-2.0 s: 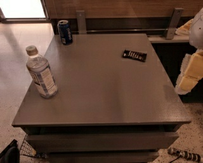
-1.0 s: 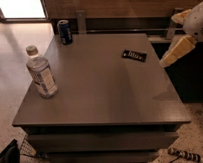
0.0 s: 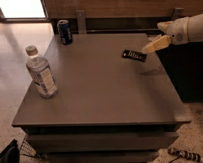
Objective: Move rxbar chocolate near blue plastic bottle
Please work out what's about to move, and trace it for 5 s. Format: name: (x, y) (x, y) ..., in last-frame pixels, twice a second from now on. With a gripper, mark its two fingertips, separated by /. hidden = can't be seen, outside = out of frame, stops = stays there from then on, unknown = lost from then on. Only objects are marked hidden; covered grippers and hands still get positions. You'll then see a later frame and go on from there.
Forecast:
black chocolate rxbar: (134, 56) (134, 56) (134, 56) (134, 56) (134, 56) (135, 55) (135, 54) (135, 52) stops
robot gripper: (144, 51)/(158, 25) (143, 52)/(157, 28) (141, 56)/(155, 35) (139, 59)/(151, 41) (136, 63)/(149, 47) (134, 61)/(147, 46) (134, 57)/(145, 46) (136, 55)/(143, 47) (137, 53)/(142, 47) stops

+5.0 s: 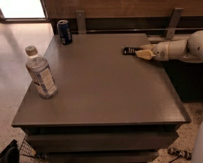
black chocolate rxbar: (135, 51) (135, 51) (135, 51) (135, 51) (136, 49) (137, 46) (137, 42) (138, 37) (141, 31) (135, 34) (122, 49)
robot gripper: (136, 53)/(141, 47) (136, 53)/(141, 47) (136, 53)/(141, 47) (136, 53)/(141, 47) (138, 50)/(142, 44) (141, 46)/(144, 40) (141, 42)/(145, 36) (142, 36)/(146, 30) (146, 30)/(150, 23) (141, 34)/(146, 26) (127, 49)/(132, 39)

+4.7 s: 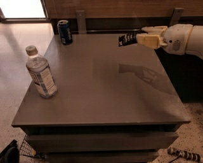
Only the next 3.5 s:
black chocolate rxbar: (131, 38) (117, 54) (102, 66) (89, 76) (79, 86) (79, 86) (78, 90) (77, 93)
robot gripper: (137, 38)/(142, 29) (122, 54)/(126, 45) (107, 66)/(111, 56) (94, 75)/(97, 66) (84, 83)/(86, 75) (84, 83)/(86, 75) (81, 87)/(86, 75) (78, 90)/(86, 75)

